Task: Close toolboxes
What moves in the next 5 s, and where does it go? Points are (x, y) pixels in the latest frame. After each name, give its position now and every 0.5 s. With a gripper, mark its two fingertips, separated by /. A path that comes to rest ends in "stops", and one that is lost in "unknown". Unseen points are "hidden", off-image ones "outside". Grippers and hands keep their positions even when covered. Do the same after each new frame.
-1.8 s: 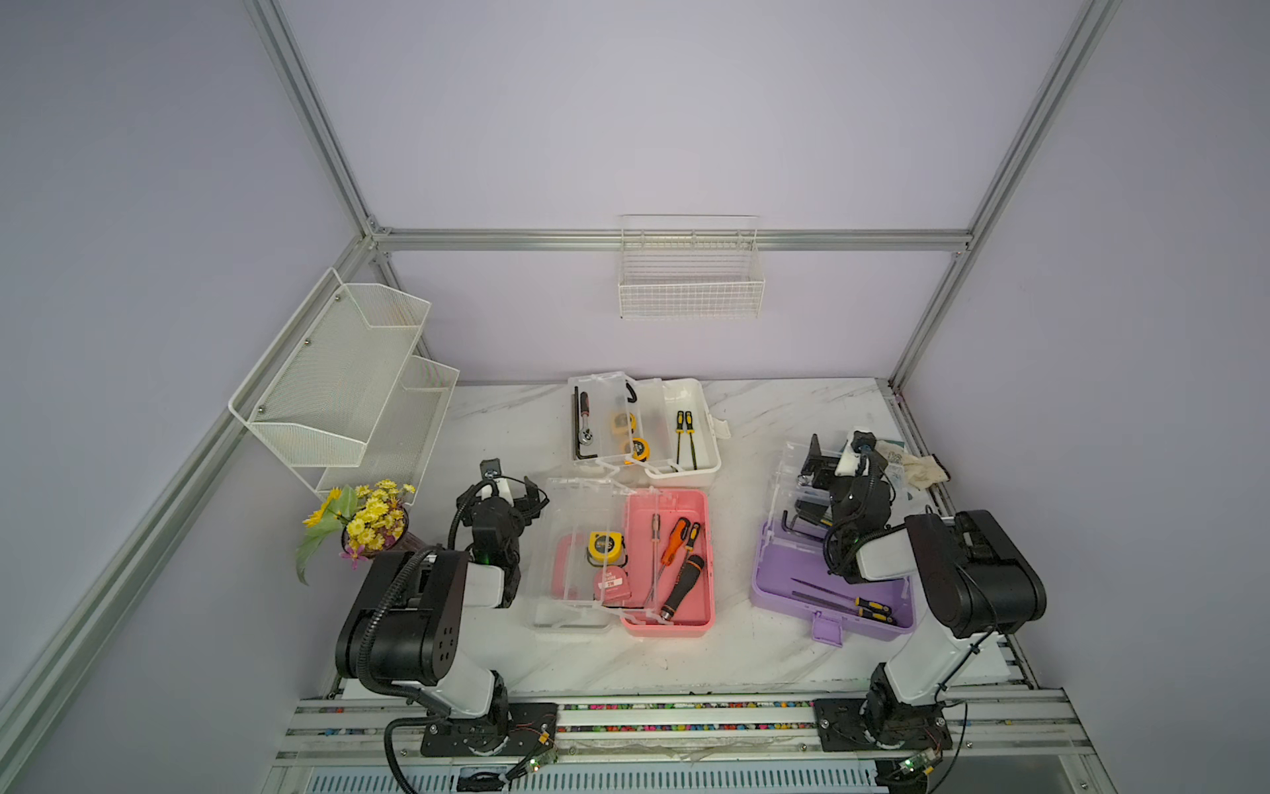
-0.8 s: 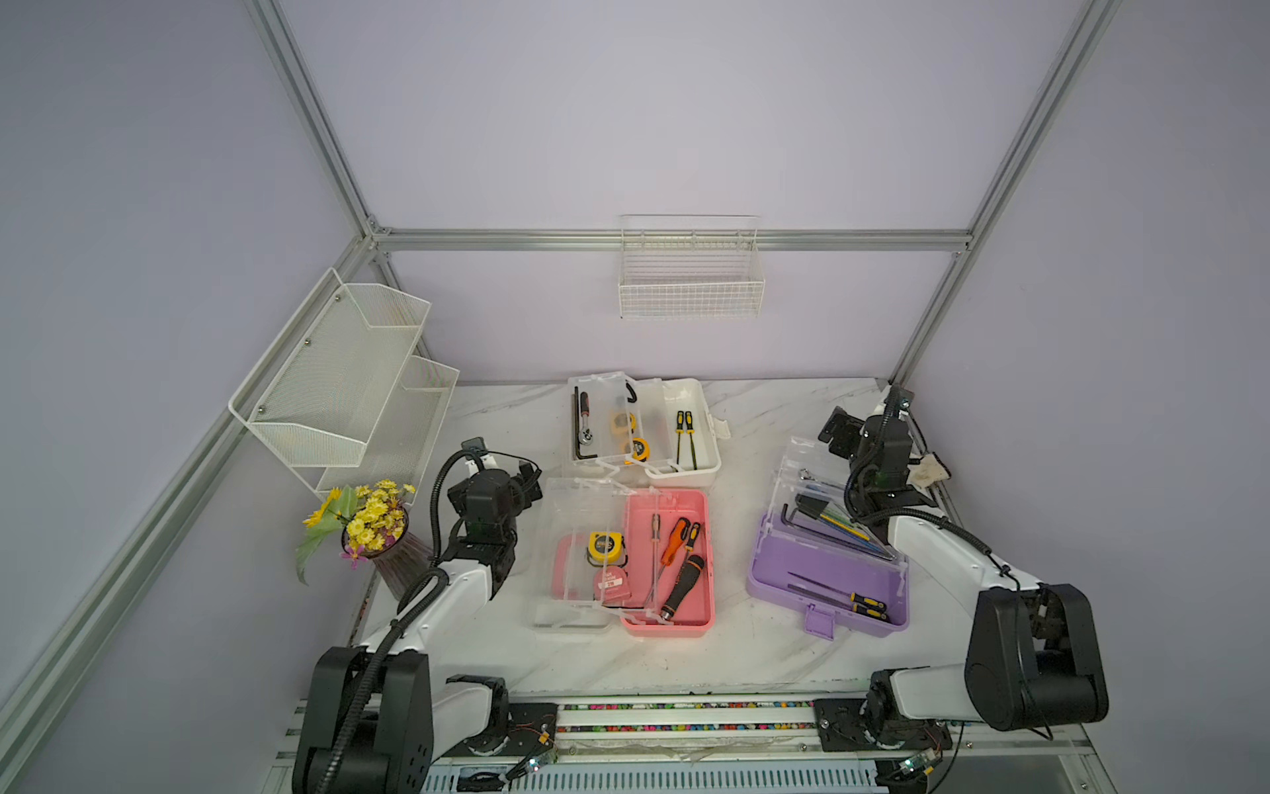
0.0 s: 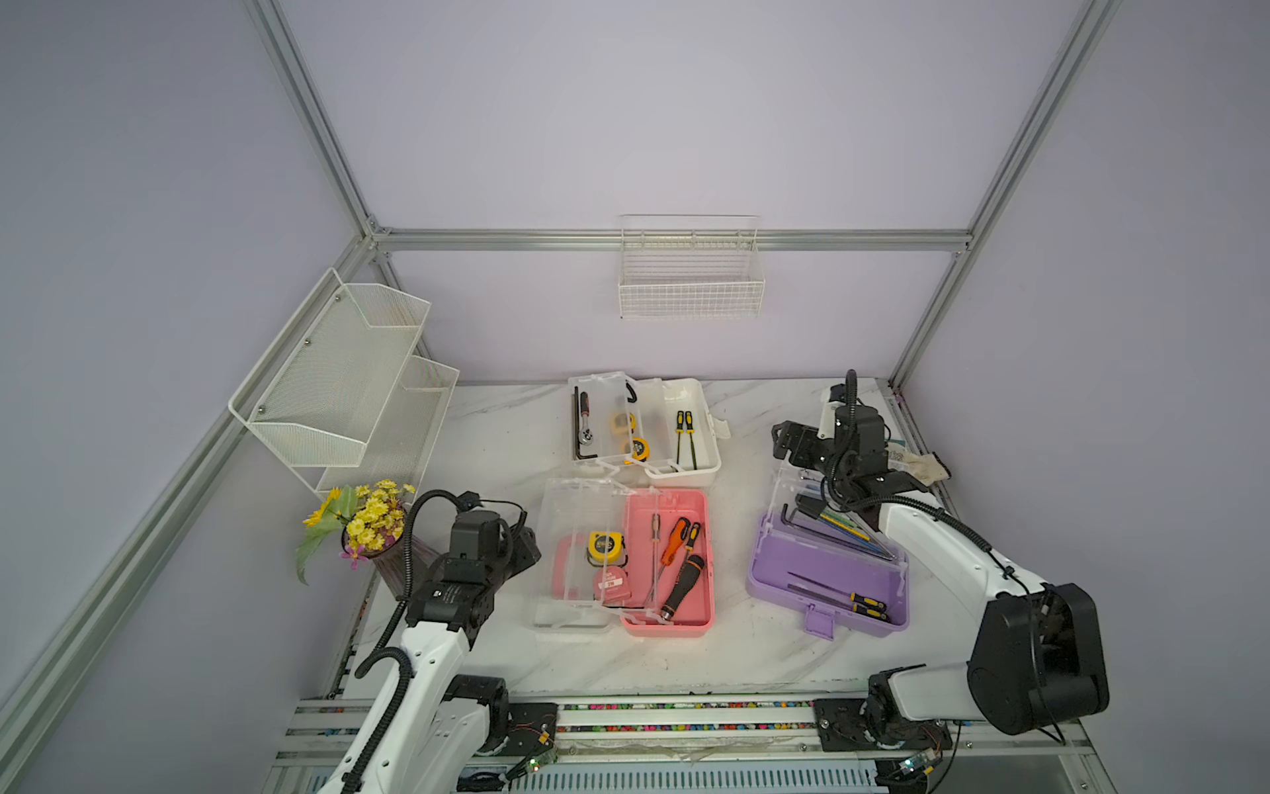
pink toolbox with clear lid: (625, 558) (634, 558) (644, 559) (652, 559) (649, 550) (628, 543) (617, 538) (635, 550) (637, 550) (631, 548) (622, 546)
robot's left gripper: (508, 548)/(533, 534) (536, 572)/(557, 555) (545, 580)/(559, 569) (555, 577)/(563, 573) (552, 562)/(555, 561) (528, 539)/(532, 538) (532, 516)/(536, 516) (572, 490)/(575, 490) (660, 506)/(674, 510) (662, 493)/(697, 500) (585, 498)/(629, 492)
robot's right gripper: (776, 428)/(817, 438) (765, 425)/(806, 433) (760, 428)/(799, 436) (752, 430)/(792, 440) (742, 438)/(777, 447) (721, 497)/(728, 499) (699, 544)/(699, 544) (688, 552)/(689, 552) (682, 550)/(683, 550) (683, 547)/(684, 547) (664, 556)/(664, 556)

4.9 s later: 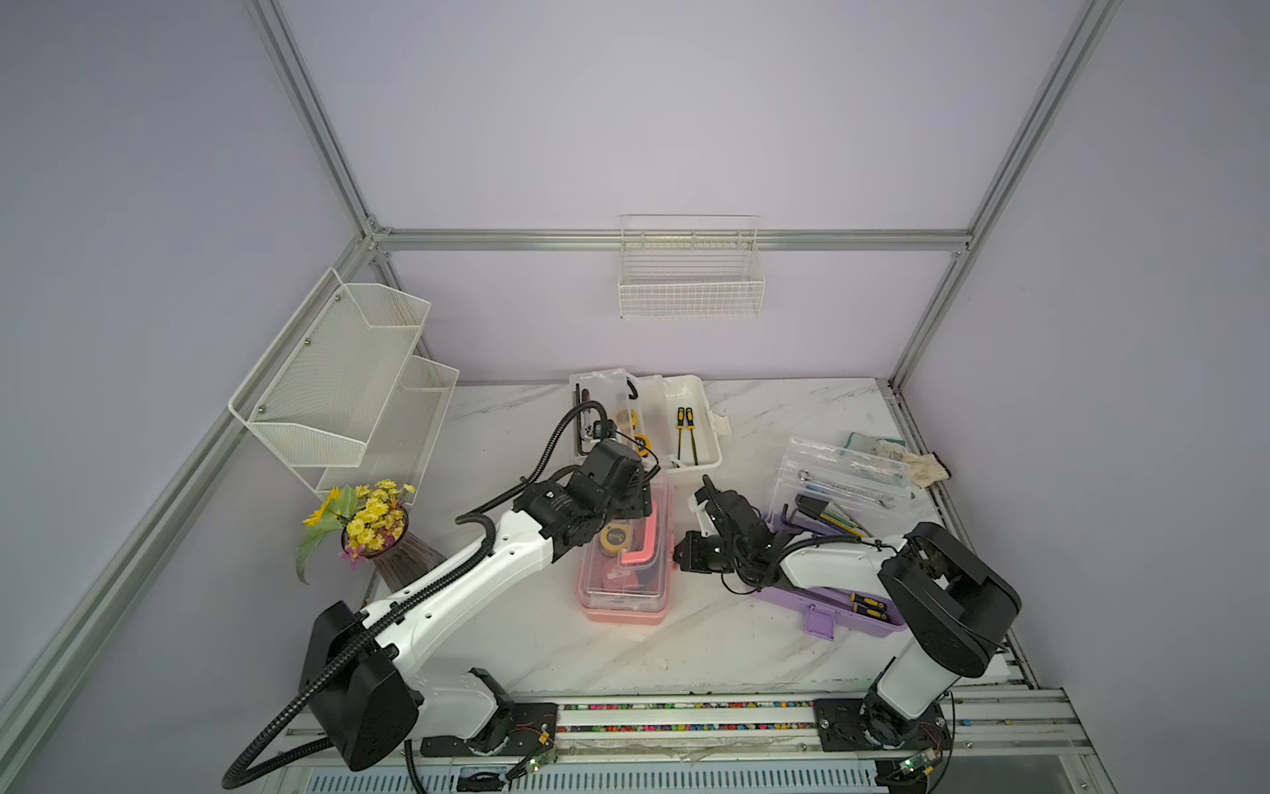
pink toolbox with clear lid: (625, 546) (619, 545) (626, 539) (622, 533) (607, 532) stops
robot's left gripper: (605, 487)/(645, 485) (568, 510)/(613, 498) (600, 503)/(640, 498) (587, 496)/(634, 493) (563, 478)/(611, 471) (576, 500)/(620, 493) stops
robot's right gripper: (670, 555)/(671, 555) (667, 554)/(683, 549) (673, 565)/(692, 552) (647, 580)/(662, 564) (641, 582)/(657, 564) (651, 577)/(669, 556) (641, 573)/(658, 552) (640, 568)/(654, 551) (648, 570)/(662, 551) (639, 575)/(658, 548) (636, 569)/(650, 547)

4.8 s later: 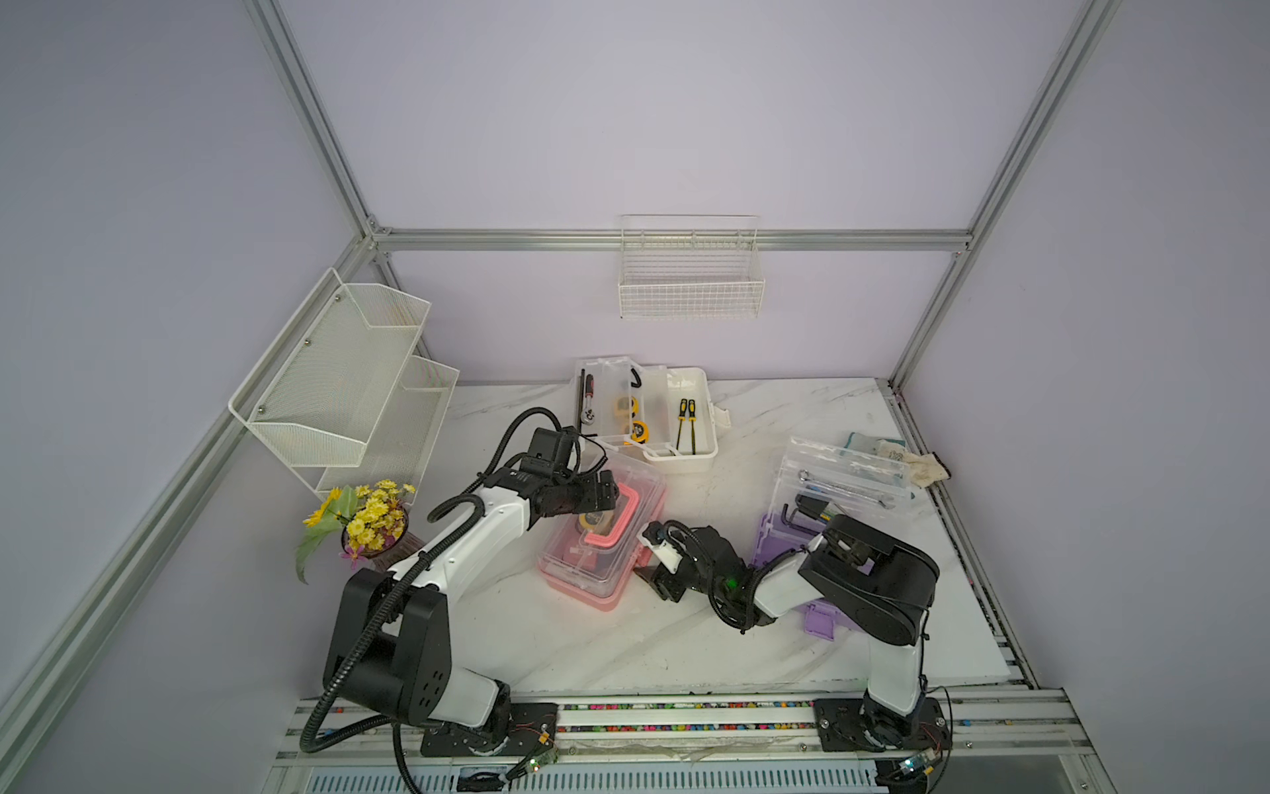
robot's right gripper: (635, 572)/(652, 546) (643, 570)/(656, 550) (656, 572)/(669, 552) (659, 569)/(673, 548) (658, 568)/(672, 547) (658, 565)/(671, 543) (650, 554)/(662, 532) (636, 549)/(649, 528) (631, 545)/(647, 521) (630, 537)/(651, 507) (646, 564)/(663, 534)

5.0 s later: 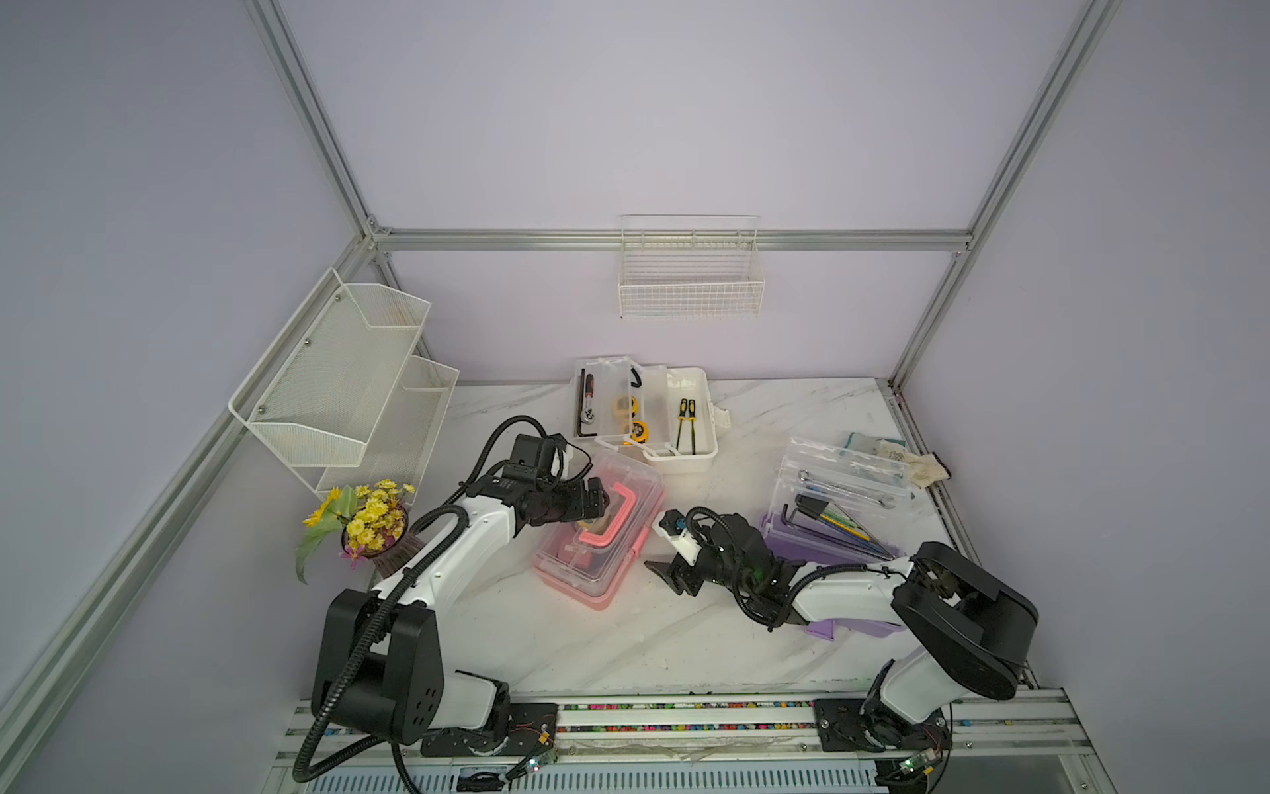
robot's right gripper: (646, 564)/(663, 534) (636, 562)/(653, 534) (634, 554)/(646, 534) (640, 555)/(653, 534) (640, 554)/(652, 533) (639, 552)/(651, 531) (636, 550)/(648, 529) (635, 548)/(646, 528) (641, 548)/(653, 527) (639, 541)/(651, 520) (634, 538)/(645, 516)

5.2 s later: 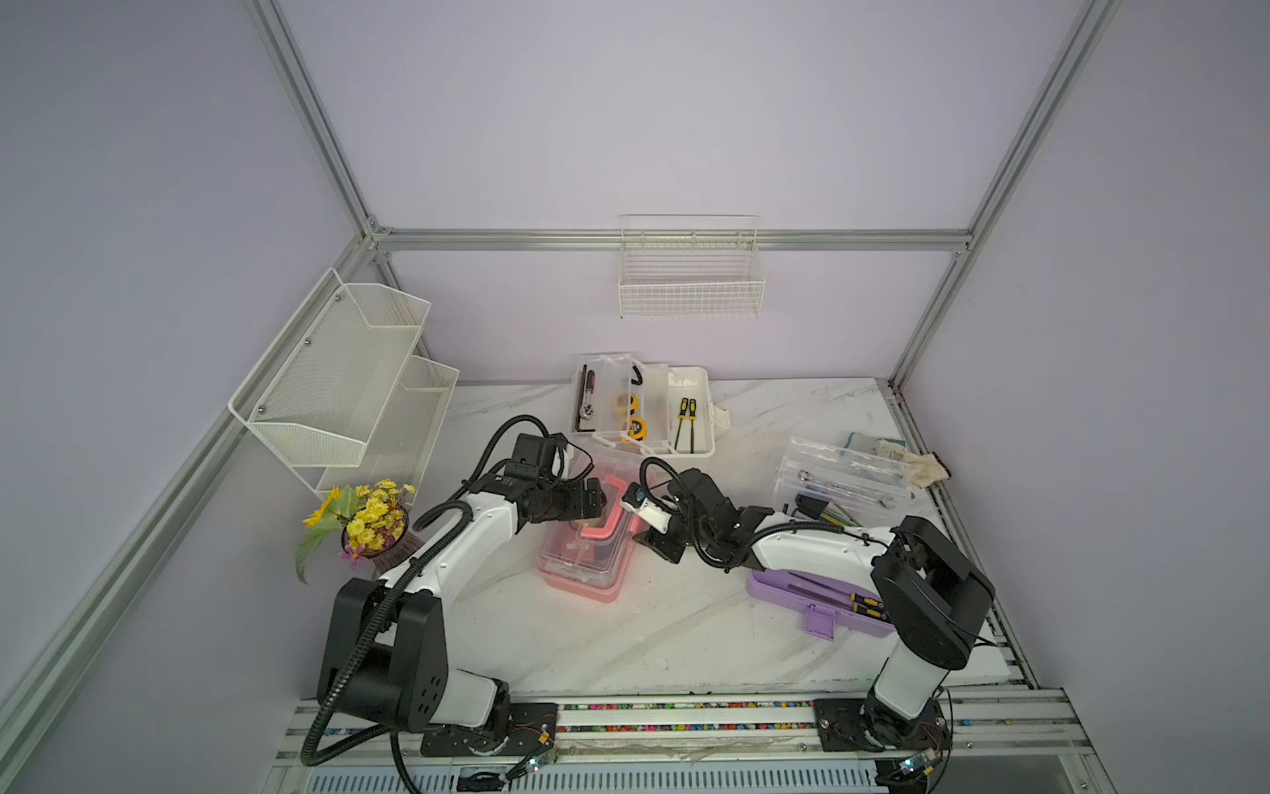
robot's right gripper: (634, 538)/(645, 516) (632, 536)/(643, 514) (631, 537)/(645, 508) (636, 536)/(648, 510) (645, 556)/(665, 520) (637, 556)/(656, 523) (633, 552)/(644, 531) (652, 556)/(663, 534) (652, 554)/(665, 531) (638, 534)/(652, 510) (635, 527)/(649, 503)

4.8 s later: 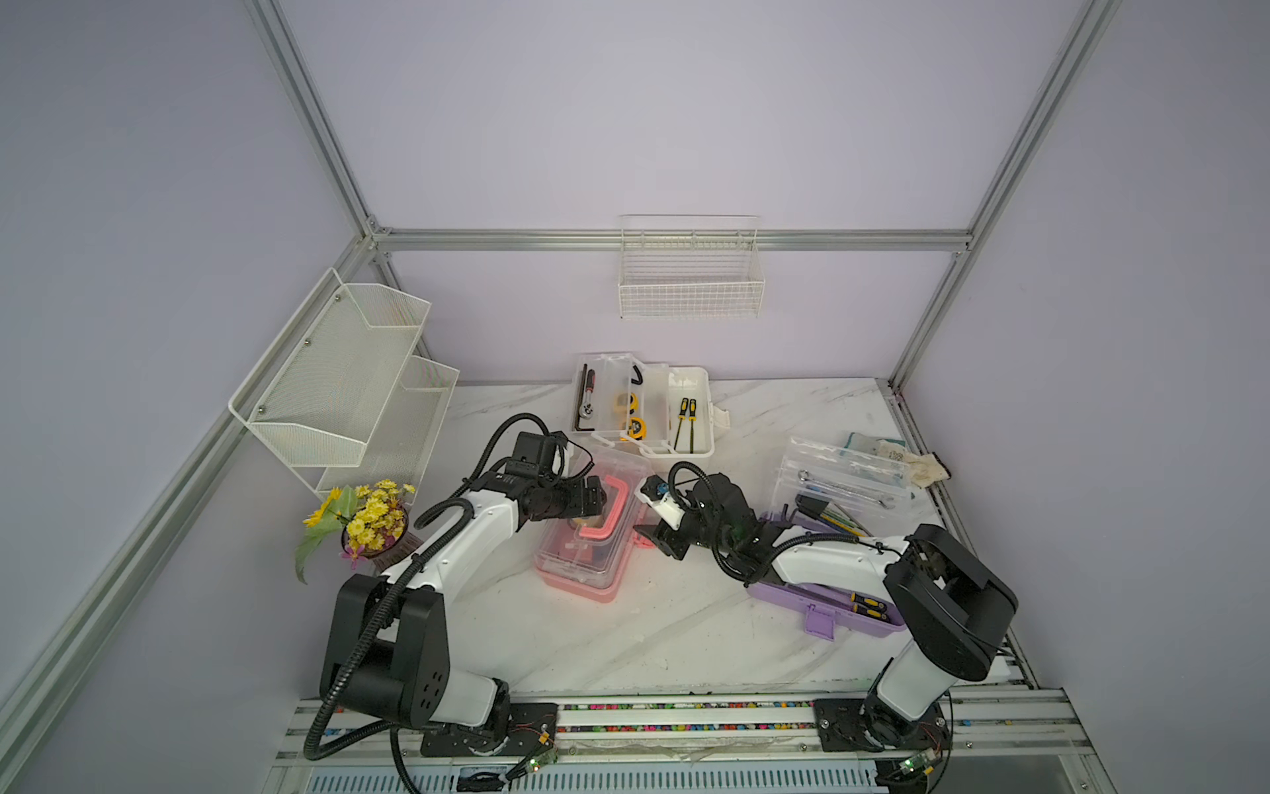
robot's left gripper: (564, 505)/(605, 500) (564, 505)/(605, 500) (564, 505)/(606, 500) (564, 505)/(606, 500) (564, 505)/(606, 500) (563, 506)/(606, 500) (565, 507)/(604, 504) (566, 506)/(602, 504) (565, 505)/(603, 504) (556, 522)/(602, 517) (602, 491)/(647, 494)
robot's right gripper: (635, 528)/(648, 505) (649, 507)/(665, 493) (669, 530)/(681, 526) (649, 539)/(660, 534) (641, 532)/(652, 527) (640, 536)/(652, 532) (629, 544)/(641, 539) (627, 544)/(639, 537) (627, 542)/(640, 534) (663, 475)/(691, 470) (719, 460)/(765, 462)

